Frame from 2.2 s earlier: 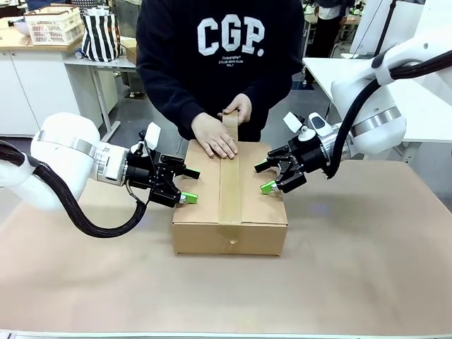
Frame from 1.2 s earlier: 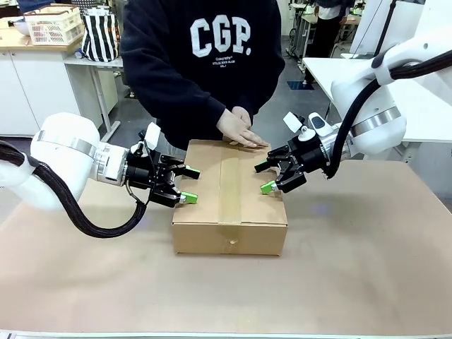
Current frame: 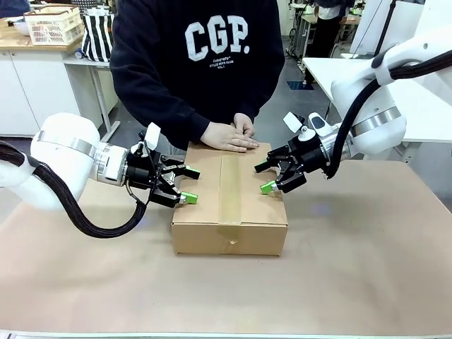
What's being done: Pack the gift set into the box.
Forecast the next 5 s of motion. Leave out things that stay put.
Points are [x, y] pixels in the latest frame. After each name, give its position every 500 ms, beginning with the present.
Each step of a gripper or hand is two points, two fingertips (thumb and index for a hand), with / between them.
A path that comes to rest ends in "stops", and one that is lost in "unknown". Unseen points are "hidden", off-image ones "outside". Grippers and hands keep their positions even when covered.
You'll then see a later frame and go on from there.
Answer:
roll of brown packing tape: [234, 139] [235, 139] [236, 139] [236, 139] [236, 140] [237, 139] [244, 135] [251, 134] [259, 133] [268, 132] [271, 131]
hand on the left: [242, 134]/[258, 145] [241, 135]/[257, 146] [241, 135]/[256, 147] [241, 135]/[256, 146] [242, 133]/[257, 142] [242, 132]/[258, 141] [240, 134]/[256, 144] [246, 134]/[263, 143] [252, 130]/[268, 137] [245, 131]/[259, 138] [231, 138]/[244, 150]
hand on the right: [239, 132]/[244, 137] [237, 132]/[243, 137] [234, 132]/[242, 136] [234, 131]/[242, 136] [237, 132]/[244, 136] [239, 132]/[246, 137] [248, 134]/[253, 136] [255, 133]/[259, 134] [264, 131]/[268, 133] [273, 131]/[277, 133] [275, 132]/[279, 133]

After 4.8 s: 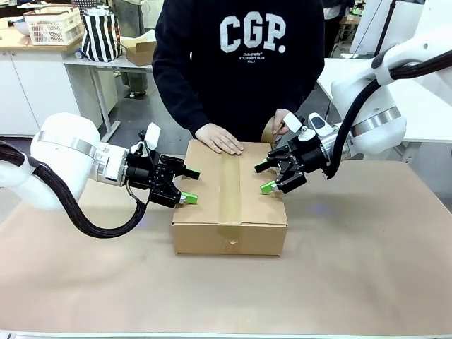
roll of brown packing tape: [270, 132] [272, 130] [273, 129] [326, 101] [326, 88] hidden [274, 143] [280, 145] [286, 148] [289, 150] [290, 150]
hand on the left: [231, 138]/[244, 149] [232, 139]/[244, 150] [234, 138]/[244, 145] [225, 139]/[227, 148] outside outside outside outside outside [186, 153]/[182, 160] [186, 153]/[183, 160]
hand on the right: [274, 133]/[278, 134] [275, 131]/[280, 132] [276, 129]/[280, 131] [316, 94]/[325, 100] [319, 83]/[326, 86] outside [275, 136]/[278, 138] outside outside [294, 153]/[298, 156] [295, 155]/[299, 156]
robot's left gripper: [197, 201]/[199, 176] [197, 201]/[199, 176] [197, 201]/[199, 176] [197, 201]/[199, 175] [197, 201]/[199, 175] [197, 201]/[199, 175] [197, 201]/[199, 175] [197, 201]/[199, 175] [192, 175]/[196, 160] [133, 131]/[139, 142] [75, 127]/[86, 146]
robot's right gripper: [256, 171]/[261, 190] [256, 171]/[261, 190] [256, 171]/[261, 190] [256, 171]/[261, 190] [256, 171]/[261, 190] [256, 171]/[261, 190] [256, 171]/[261, 190] [256, 171]/[261, 190] [267, 160]/[274, 170] [335, 150]/[341, 132] [374, 160]/[380, 138]

